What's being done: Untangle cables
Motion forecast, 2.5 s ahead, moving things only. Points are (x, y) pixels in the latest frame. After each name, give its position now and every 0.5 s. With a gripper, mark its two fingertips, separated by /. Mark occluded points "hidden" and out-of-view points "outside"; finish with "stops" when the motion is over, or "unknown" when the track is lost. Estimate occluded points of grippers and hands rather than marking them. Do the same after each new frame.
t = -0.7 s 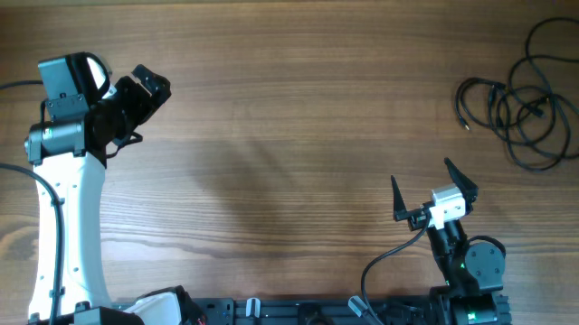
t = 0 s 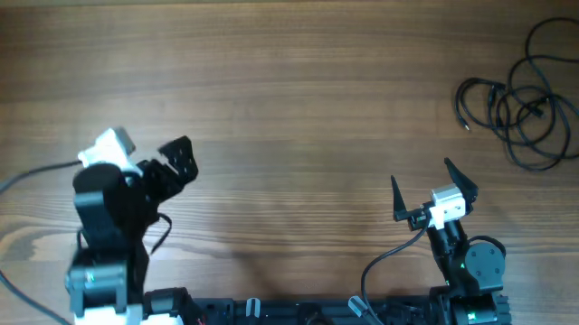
robot's left gripper: (150, 160)/(186, 138) (153, 157)/(202, 160) (148, 161)/(200, 166) (158, 169)/(207, 174) stops

